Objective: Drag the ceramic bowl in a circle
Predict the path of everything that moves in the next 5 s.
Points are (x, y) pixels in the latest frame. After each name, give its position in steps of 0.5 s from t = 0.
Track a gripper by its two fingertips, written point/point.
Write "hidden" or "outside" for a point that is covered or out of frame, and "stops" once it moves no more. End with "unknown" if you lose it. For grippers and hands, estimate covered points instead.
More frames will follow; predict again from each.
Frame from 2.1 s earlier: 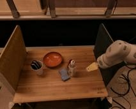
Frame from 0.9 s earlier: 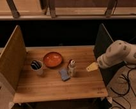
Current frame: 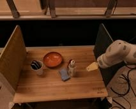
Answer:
robot's right gripper: (100, 65)/(88, 72) (97, 60)/(84, 66) (86, 51)/(76, 59) (75, 48)/(68, 59) (75, 49)/(68, 60) (75, 48)/(68, 59) (69, 47)/(63, 58) (63, 48)/(59, 59) (63, 47)/(59, 59) (60, 50)/(56, 59) (60, 52)/(55, 60)

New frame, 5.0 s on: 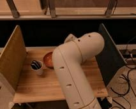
robot's right gripper: (60, 52)/(55, 60) (61, 53)/(55, 61) (61, 56)/(56, 63) (60, 59)/(57, 62) (61, 60)/(61, 60) (63, 57)/(63, 57) (57, 55)/(57, 55) (53, 58)/(53, 58) (59, 60)/(59, 60) (62, 56)/(62, 57) (57, 53)/(57, 53)

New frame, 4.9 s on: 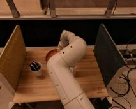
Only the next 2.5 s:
orange ceramic bowl: (55, 57) (51, 60) hidden hidden (54, 62) (54, 63)
robot's right gripper: (59, 53)/(58, 53) (54, 55)/(53, 56) (58, 58)/(58, 58) (62, 54)/(60, 57) (60, 53)/(55, 60) (60, 54)/(55, 60)

